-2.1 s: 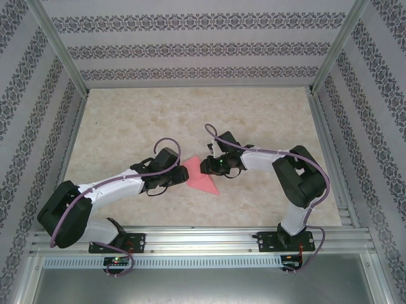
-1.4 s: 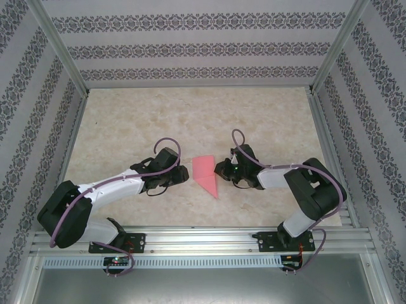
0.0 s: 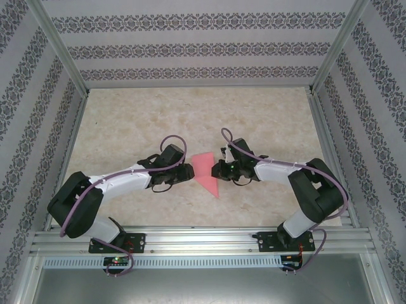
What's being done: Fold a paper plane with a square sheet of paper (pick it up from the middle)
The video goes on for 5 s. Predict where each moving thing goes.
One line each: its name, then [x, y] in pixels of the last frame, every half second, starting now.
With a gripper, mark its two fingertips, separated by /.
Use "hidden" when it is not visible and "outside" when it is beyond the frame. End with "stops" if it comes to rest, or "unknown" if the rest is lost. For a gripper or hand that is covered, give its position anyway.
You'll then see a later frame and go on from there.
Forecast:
robot's left gripper: [181, 177]/[191, 174] [187, 176]/[197, 173] [192, 178]/[201, 174] [200, 174]/[207, 170] [203, 172]/[204, 172] [197, 169]/[197, 169] [198, 169]/[198, 169] [198, 170]/[199, 170] [198, 170]/[199, 170] [188, 170]/[197, 166] [172, 167]/[184, 161]
robot's right gripper: [211, 175]/[212, 175] [213, 178]/[214, 178] [213, 177]/[214, 178] [213, 177]/[214, 178] [213, 176]/[216, 177] [210, 178]/[218, 176] [202, 190]/[210, 183] [203, 185]/[209, 180] [205, 183]/[209, 180] [207, 181]/[207, 181] [203, 181]/[203, 181]

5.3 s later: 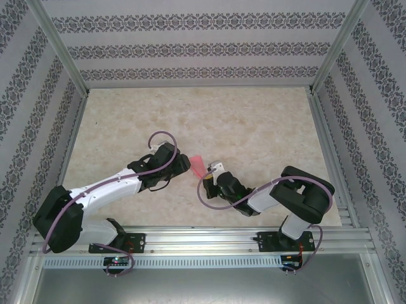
robot's left gripper: [173, 169]/[186, 163] [179, 173]/[195, 164] [188, 170]/[196, 164] [190, 170]/[191, 170] [190, 171]/[190, 171] [188, 171]/[192, 168] [173, 163]/[186, 154] [178, 168]/[188, 162] [189, 169]/[197, 163] [198, 164]/[206, 160] [200, 165]/[207, 160]

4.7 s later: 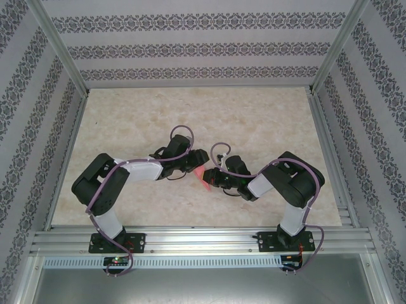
robot's right gripper: [201, 177]/[201, 177] [201, 177]/[202, 177] [204, 179]/[205, 179] [205, 182]/[208, 183] [204, 179]/[207, 180] [204, 184]/[204, 184] [203, 184]/[204, 185] [201, 187]/[202, 187] [200, 189]/[200, 189] [199, 190]/[200, 190] [199, 192]/[199, 192]

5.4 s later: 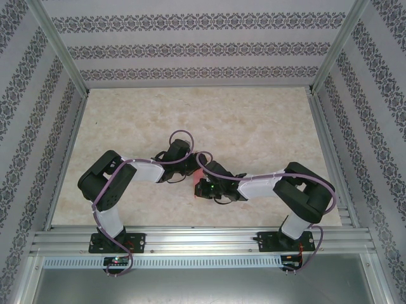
robot's right gripper: [196, 193]/[196, 193] [201, 185]/[203, 185] [193, 185]/[194, 185] [194, 188]/[194, 188] [192, 193]/[192, 193] [193, 194]/[193, 194] [206, 192]/[207, 192] [198, 182]/[199, 183] [200, 185]/[200, 185] [202, 186]/[202, 186] [203, 186]/[204, 186]

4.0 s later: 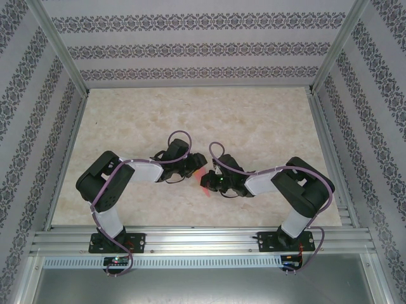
robot's left gripper: [198, 169]/[205, 163] [198, 167]/[206, 162] [199, 167]/[207, 162] [194, 161]/[202, 156] [183, 150]/[192, 145] [193, 155]/[201, 152] [204, 168]/[211, 165] [201, 171]/[208, 168] stops
robot's right gripper: [200, 185]/[200, 185] [202, 186]/[202, 186] [203, 186]/[204, 186] [207, 187]/[207, 187] [207, 187]/[207, 187] [202, 186]/[202, 186] [200, 185]/[200, 185] [201, 184]/[201, 184] [202, 191]/[202, 191] [205, 195]/[205, 195] [203, 188]/[204, 188]

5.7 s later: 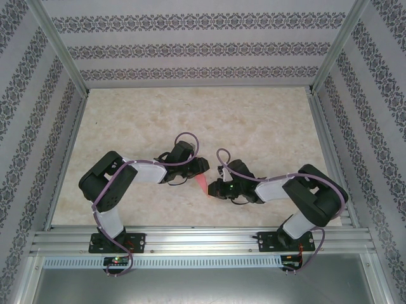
robot's left gripper: [201, 170]/[207, 167] [201, 170]/[207, 167] [201, 170]/[207, 167] [204, 169]/[210, 166] [204, 168]/[210, 165] [203, 168]/[210, 165] [202, 169]/[209, 165] [198, 164]/[206, 160] [195, 164]/[202, 161] [193, 166]/[200, 163] [188, 161]/[194, 159]
robot's right gripper: [206, 193]/[207, 193] [207, 188]/[208, 189] [204, 189]/[204, 189] [203, 189]/[204, 189] [201, 186]/[201, 186] [200, 184]/[200, 185] [201, 186]/[201, 186] [202, 186]/[202, 186] stops

